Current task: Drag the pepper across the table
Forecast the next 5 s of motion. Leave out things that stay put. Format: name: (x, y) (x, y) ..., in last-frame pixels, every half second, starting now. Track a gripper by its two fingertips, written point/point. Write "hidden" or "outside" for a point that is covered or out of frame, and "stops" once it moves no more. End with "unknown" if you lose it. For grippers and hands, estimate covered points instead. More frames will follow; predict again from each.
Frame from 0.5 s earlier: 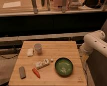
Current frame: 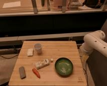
robot's right gripper: (83, 62)/(80, 50) (83, 62)/(80, 50) (83, 62)/(80, 50) (83, 62)/(80, 50) (83, 62)/(80, 50) (81, 62)/(77, 50) (76, 62)/(72, 50) (71, 62)/(66, 50) (68, 62)/(62, 51) (62, 62)/(55, 52) (58, 63)/(49, 53)

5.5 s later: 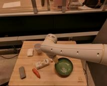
robot's right gripper: (55, 63)/(46, 54) (53, 64)/(44, 56) (50, 66)/(40, 59) (47, 68)/(37, 61) (46, 67)/(38, 62) (42, 65)/(40, 64) (41, 65)/(40, 65) (40, 66)/(39, 65) (40, 66)/(38, 66) (39, 66)/(38, 66) (39, 66)/(37, 66)

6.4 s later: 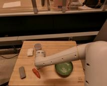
robot's right gripper: (39, 65)/(38, 66) (42, 65)/(36, 66) (44, 65)/(32, 66) (44, 66)/(31, 68) (42, 68)/(29, 70) (41, 69)/(29, 72) (41, 69)/(29, 73) (41, 71)/(28, 74) (40, 72)/(28, 74) stops

